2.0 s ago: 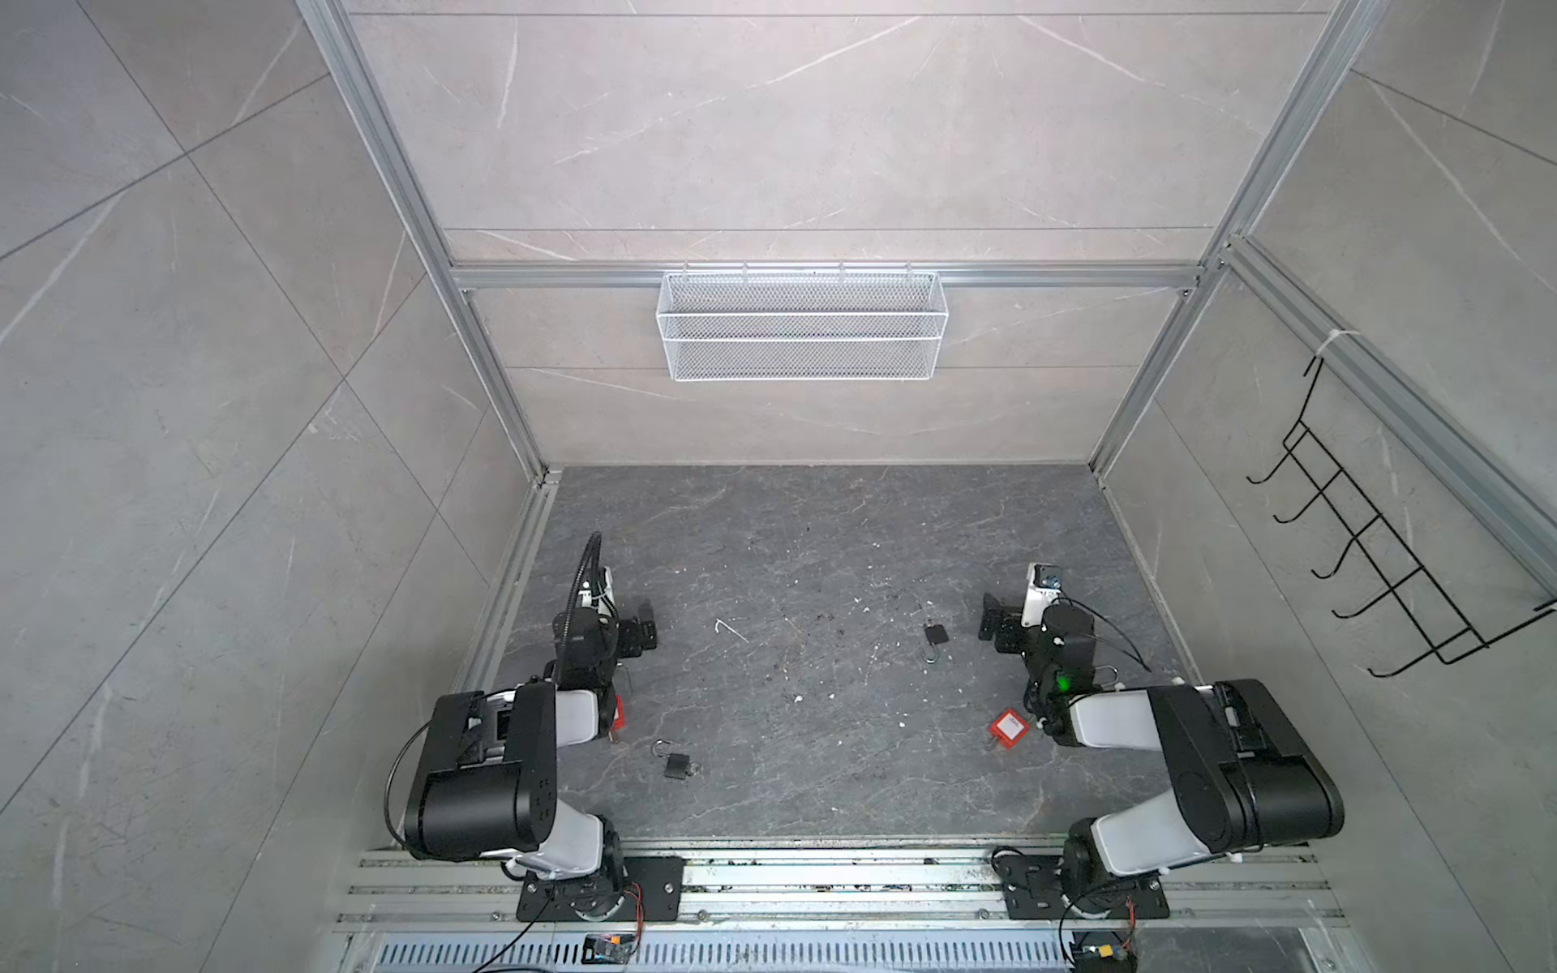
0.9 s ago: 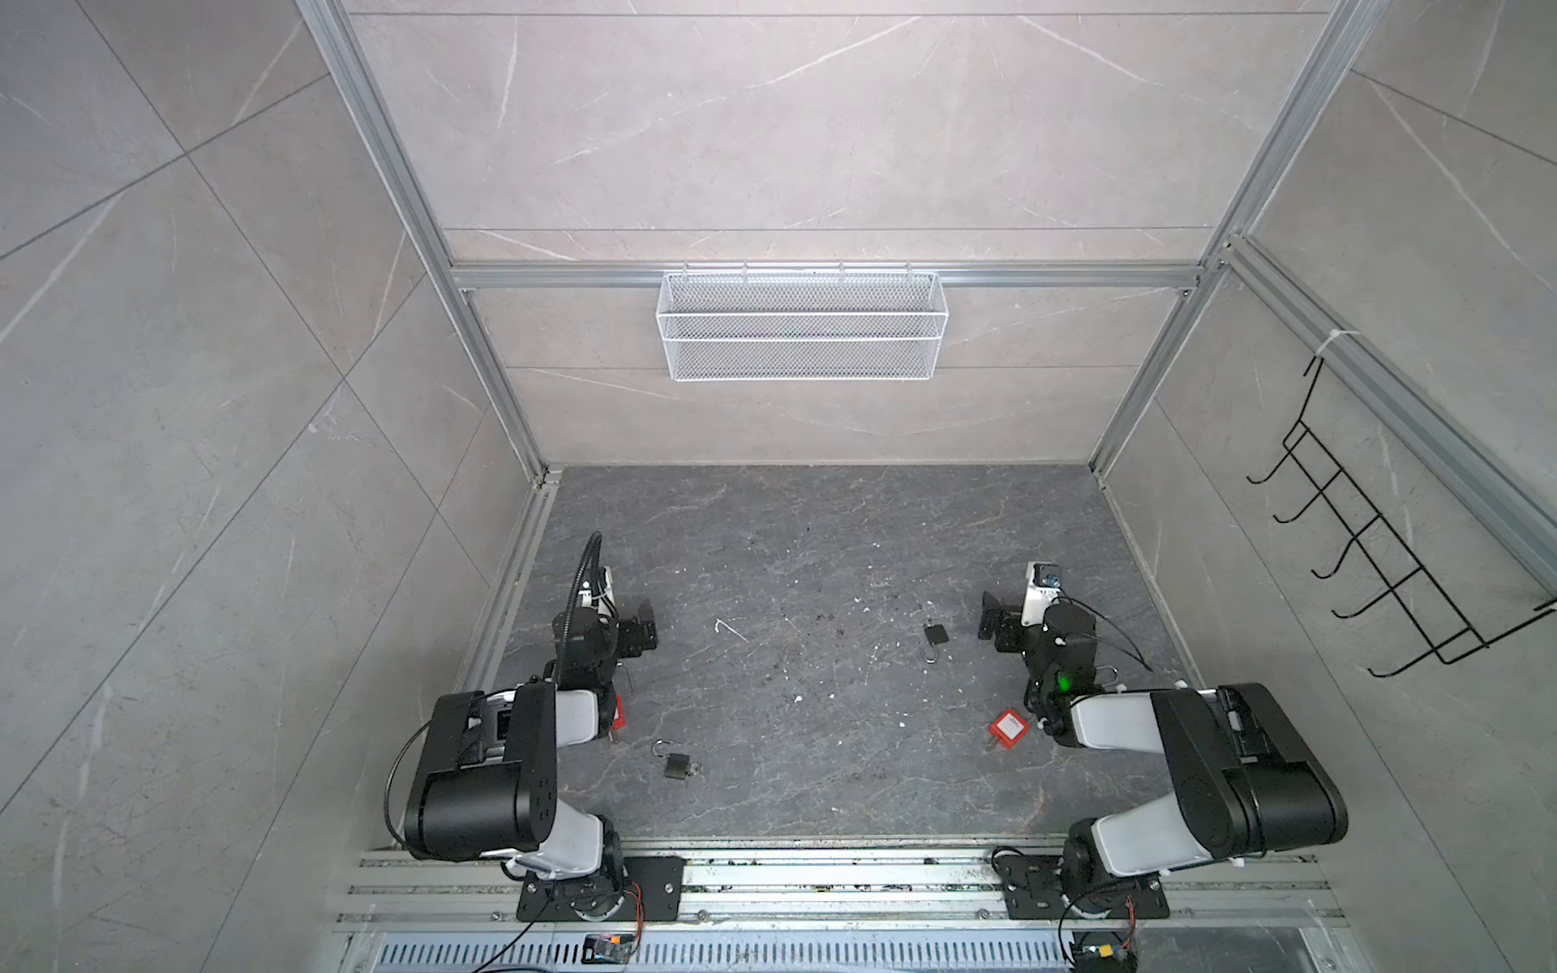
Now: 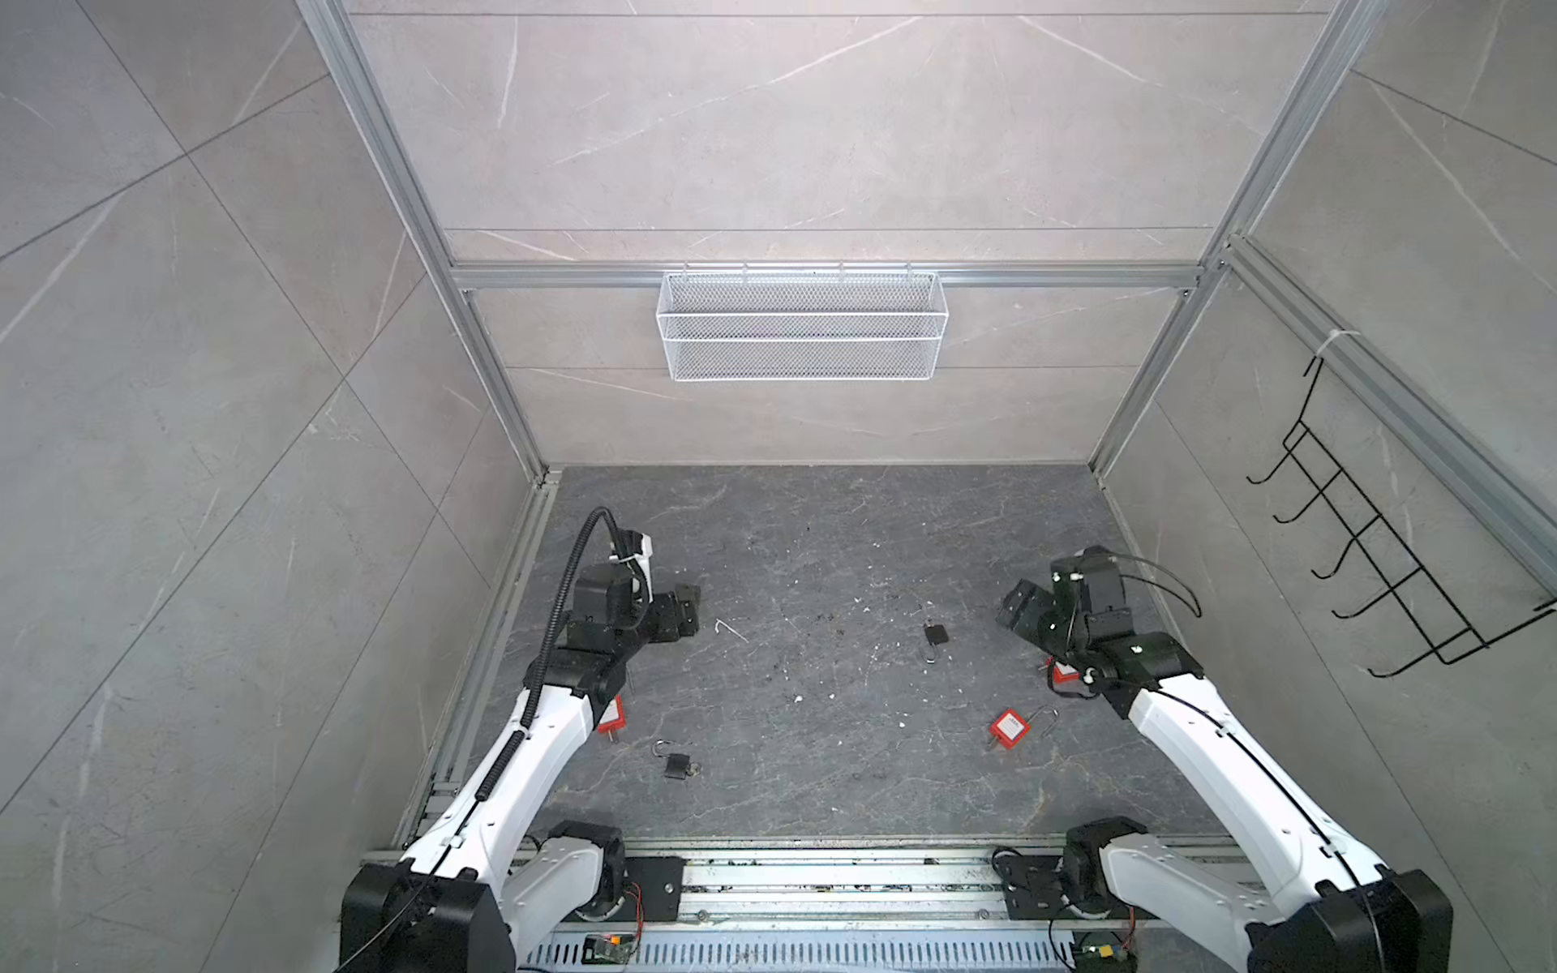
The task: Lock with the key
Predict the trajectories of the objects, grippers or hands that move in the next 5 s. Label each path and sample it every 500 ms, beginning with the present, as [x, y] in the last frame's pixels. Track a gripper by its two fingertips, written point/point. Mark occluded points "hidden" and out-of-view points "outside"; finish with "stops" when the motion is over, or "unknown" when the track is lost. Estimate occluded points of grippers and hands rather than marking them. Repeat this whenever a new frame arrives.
red padlock: [1010, 727] [1007, 730] [1002, 732] [1002, 732] [1000, 730] [973, 725] [946, 730] hidden hidden [888, 689] [883, 701]
robot's left gripper: [641, 596]/[694, 590] [693, 632]/[743, 628] [690, 643]/[741, 637] [689, 647]/[741, 641] [689, 649]/[741, 643] [689, 650]/[741, 644] [688, 652]/[739, 645] [689, 653]/[741, 646] [714, 625]/[759, 634] [777, 634]/[792, 673] [828, 659]/[831, 691]
robot's right gripper: [1010, 598]/[1059, 626] [995, 694]/[1043, 729] [985, 715]/[1030, 747] [990, 721]/[1026, 747] [988, 720]/[1016, 733] [959, 719]/[983, 722] [930, 732]/[952, 727] [931, 733]/[954, 728] [895, 689]/[915, 675] [893, 712]/[899, 685] [891, 724]/[893, 695]

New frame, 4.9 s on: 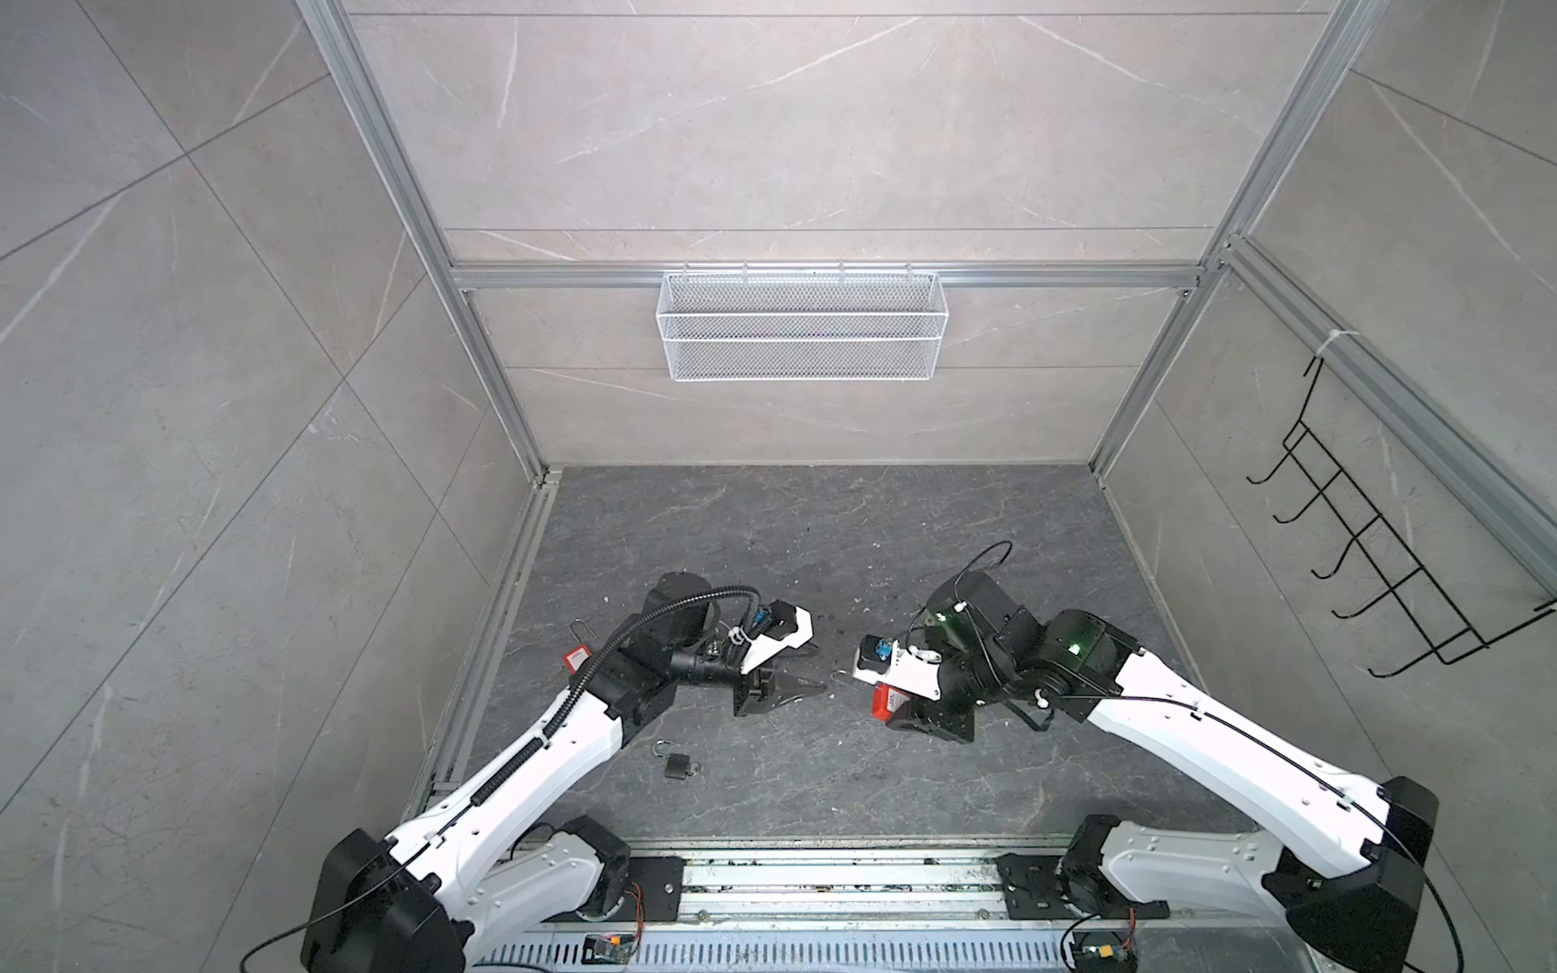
red padlock: [883, 701] [883, 704] [884, 707] [903, 693] [906, 701] [907, 709] [907, 712] [904, 717] [905, 714] [913, 709] [917, 706]
robot's left gripper: [819, 653]/[823, 688] [838, 674]/[839, 694] [844, 685]/[844, 691] [849, 683]/[849, 685] [855, 691]/[855, 693] [863, 698]/[863, 700] [866, 701]/[866, 704] [876, 715]/[876, 717] [880, 709]/[880, 711] [884, 709]/[884, 711] [879, 696]/[879, 698]
robot's right gripper: [891, 723]/[893, 694] [890, 726]/[892, 697] [892, 729]/[893, 699] [900, 730]/[900, 684] [917, 726]/[918, 681] [912, 722]/[912, 692] [910, 722]/[909, 706] [908, 737]/[907, 720] [907, 727]/[907, 711] [896, 725]/[895, 690] [951, 733]/[955, 683]

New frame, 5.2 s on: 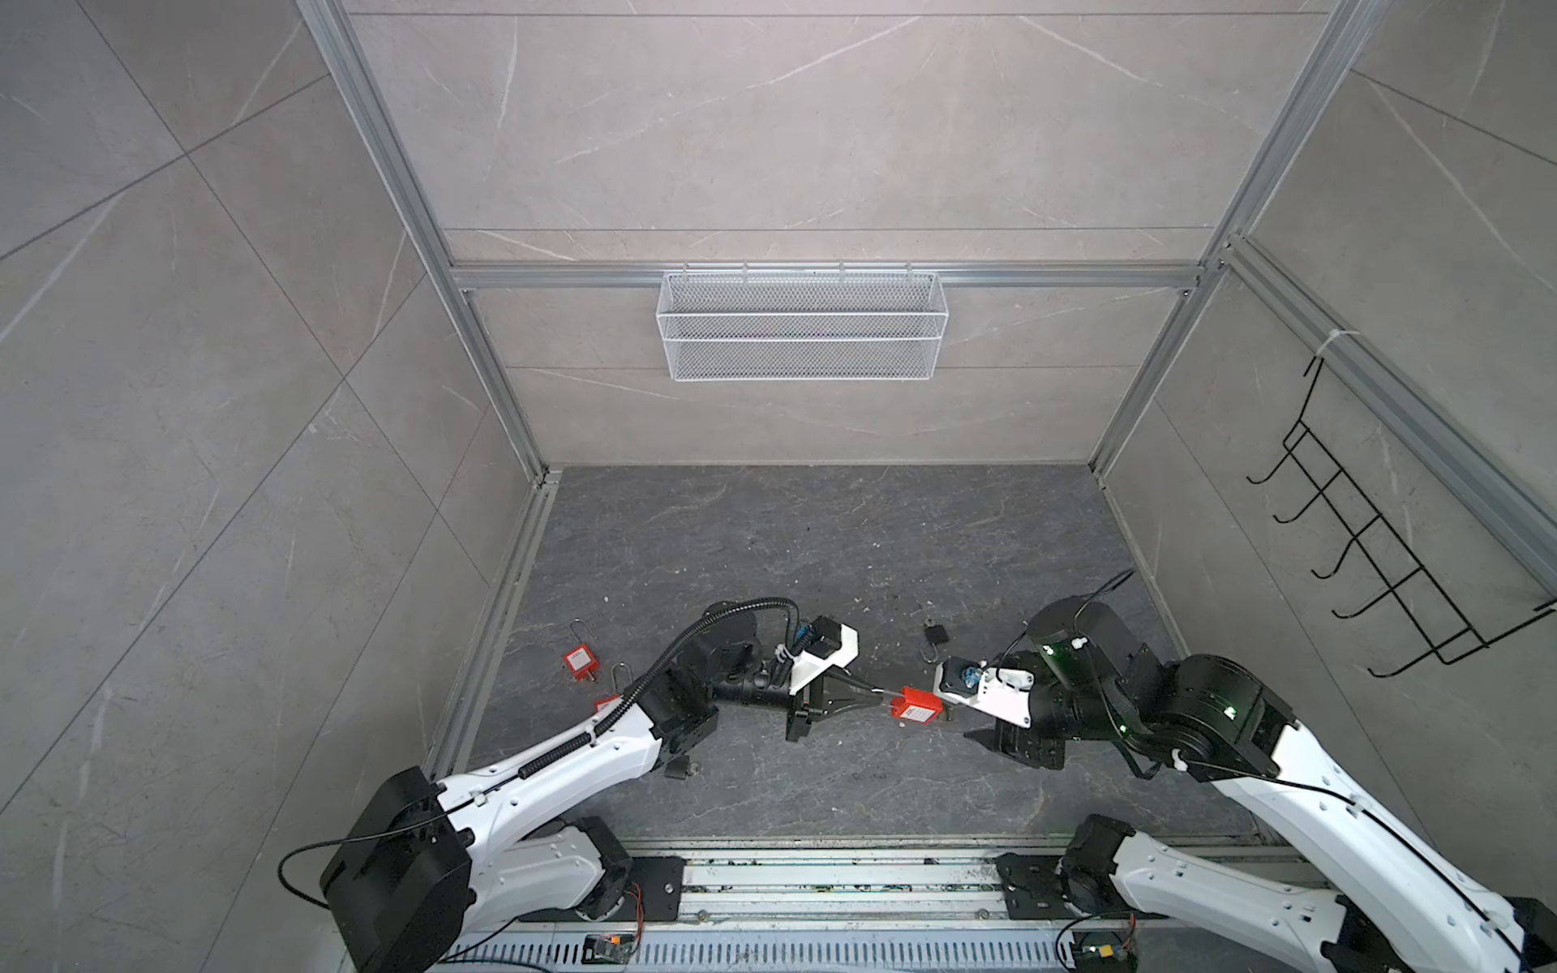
robot's right gripper: [968, 734]/[974, 686] [951, 736]/[955, 699] [939, 721]/[945, 681] [966, 740]/[968, 696] [957, 742]/[958, 711] [954, 733]/[955, 716] [965, 745]/[965, 706] [965, 745]/[965, 722] [959, 737]/[959, 725] [956, 738]/[956, 736] [943, 730]/[943, 729]

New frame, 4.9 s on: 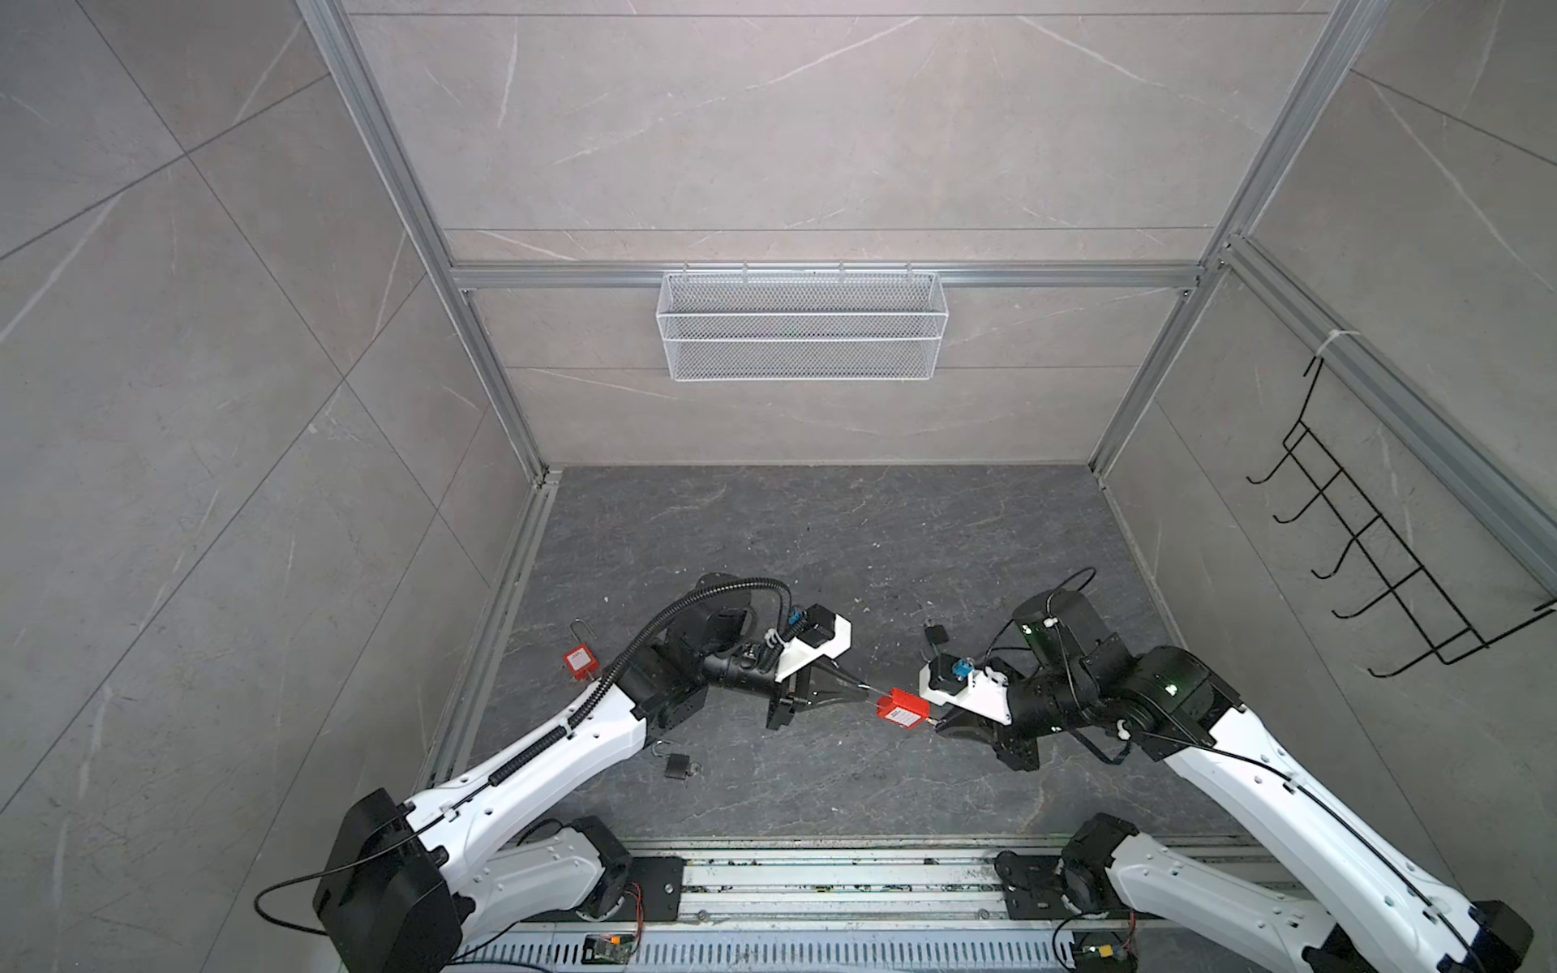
red padlock: [903, 708] [874, 659] [854, 656] [837, 664] [836, 670] [832, 665] stops
robot's left gripper: [864, 689]/[864, 692] [841, 635]/[841, 637] [832, 632]/[832, 633] [832, 645]/[832, 646] [832, 657]/[832, 659] [833, 645]/[833, 649] [828, 614]/[830, 627] [820, 595]/[826, 609] [783, 582]/[817, 603] [737, 586]/[793, 602] [729, 594]/[786, 609]
robot's right gripper: [940, 731]/[940, 730] [944, 723]/[944, 722] [937, 698]/[937, 697] [935, 698]/[935, 697] [932, 700]/[933, 699] [929, 698]/[930, 698] [924, 693]/[925, 693] [920, 670]/[921, 670] [863, 663]/[864, 663] [843, 657]/[844, 657] [848, 657]/[849, 658]

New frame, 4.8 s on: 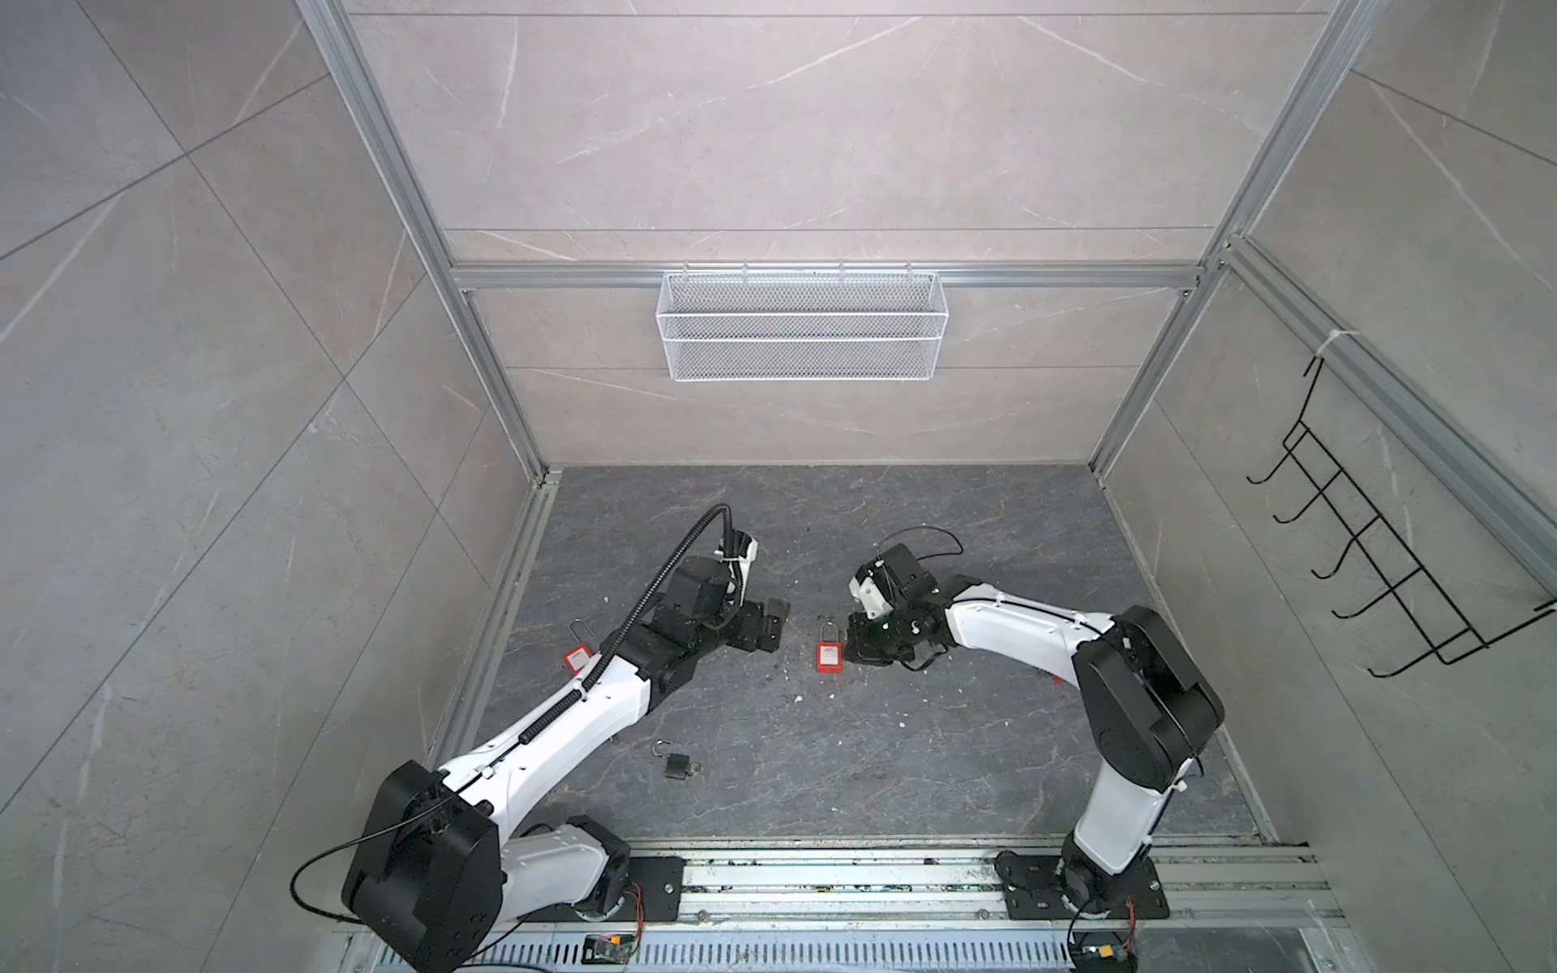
robot's left gripper: [729, 592]/[786, 607] [732, 593]/[788, 607] [730, 606]/[783, 617] [746, 619]/[798, 631] [750, 617]/[803, 630] [740, 614]/[794, 630] [743, 619]/[796, 634] [746, 627]/[798, 643] [745, 637]/[798, 652] stops
robot's right gripper: [845, 656]/[846, 656] [848, 663]/[850, 663] [848, 661]/[864, 661] [903, 620]/[933, 619] [921, 629]/[951, 630] [923, 625]/[952, 625] [930, 637]/[959, 639] [939, 652]/[968, 658] [915, 667]/[944, 673] [901, 622]/[931, 624] [928, 620]/[961, 620]

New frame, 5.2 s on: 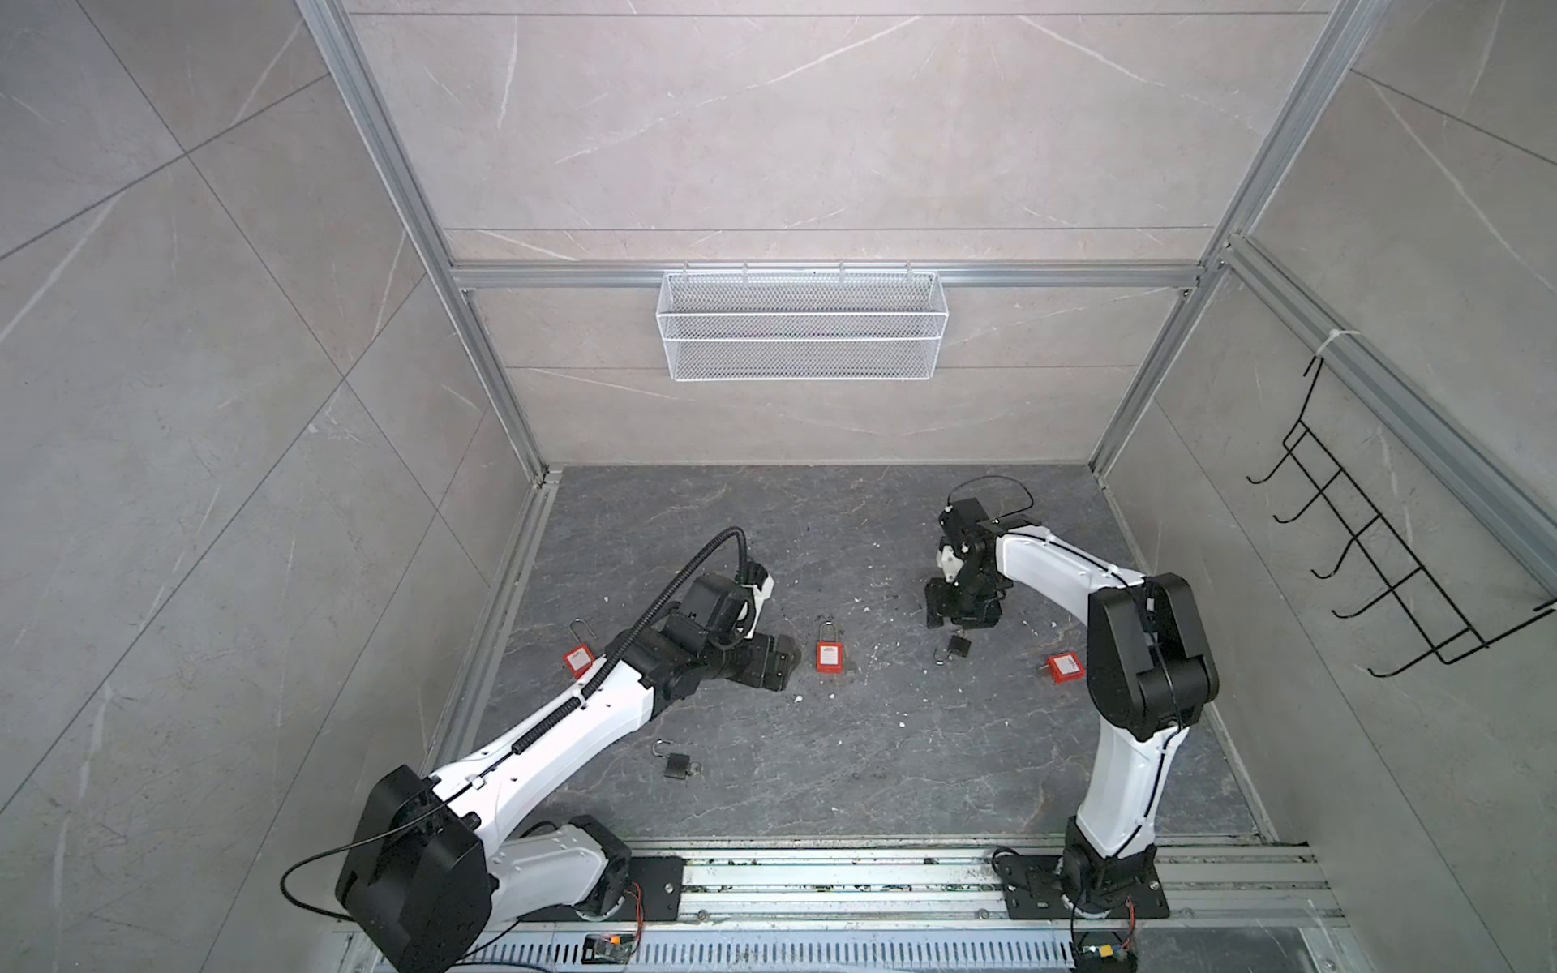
robot's right gripper: [930, 626]/[962, 626] [930, 635]/[961, 635] [940, 653]/[973, 655] [946, 642]/[978, 641] [965, 675]/[976, 647] [963, 685]/[968, 657] [961, 686]/[967, 658] [961, 696]/[967, 670] [968, 705]/[975, 681] [962, 697]/[974, 678] [956, 691]/[974, 677]

